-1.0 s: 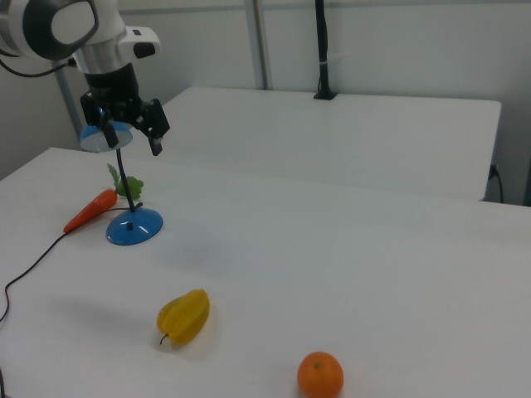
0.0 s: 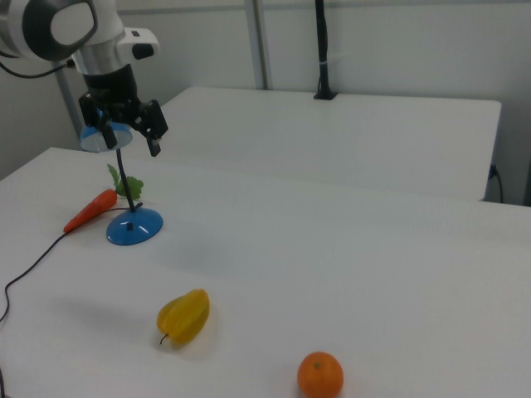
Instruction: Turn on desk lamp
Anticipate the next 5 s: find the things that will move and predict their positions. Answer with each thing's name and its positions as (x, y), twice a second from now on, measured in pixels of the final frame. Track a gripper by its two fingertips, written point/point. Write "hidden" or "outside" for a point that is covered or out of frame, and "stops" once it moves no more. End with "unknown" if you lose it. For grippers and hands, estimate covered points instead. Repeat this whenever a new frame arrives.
gripper: (155, 154)/(116, 147) (146, 159)/(129, 156) (137, 159)/(137, 159) (130, 167)/(129, 167) (124, 180)/(124, 180) (131, 188)/(131, 188) (138, 194)/(138, 194) (134, 201)/(133, 201) (130, 209)/(130, 209) (127, 214)/(127, 214) (128, 220)/(128, 220)

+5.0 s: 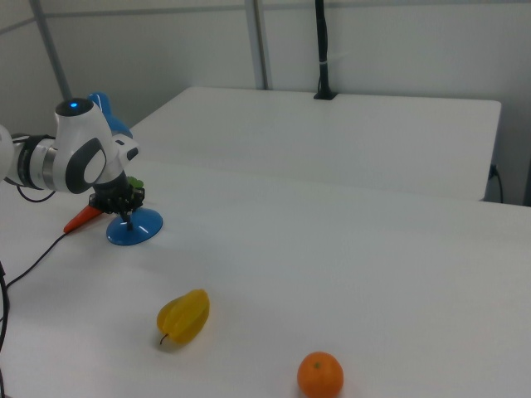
gripper: (128, 220)/(128, 220) (128, 224)/(128, 224) (130, 222)/(130, 222) (130, 222)/(130, 222) (131, 222)/(130, 222) (131, 222)/(130, 222) (130, 222)/(130, 222) (131, 219)/(131, 219) (133, 204)/(126, 205) (143, 186)/(103, 186) (137, 169)/(97, 160)

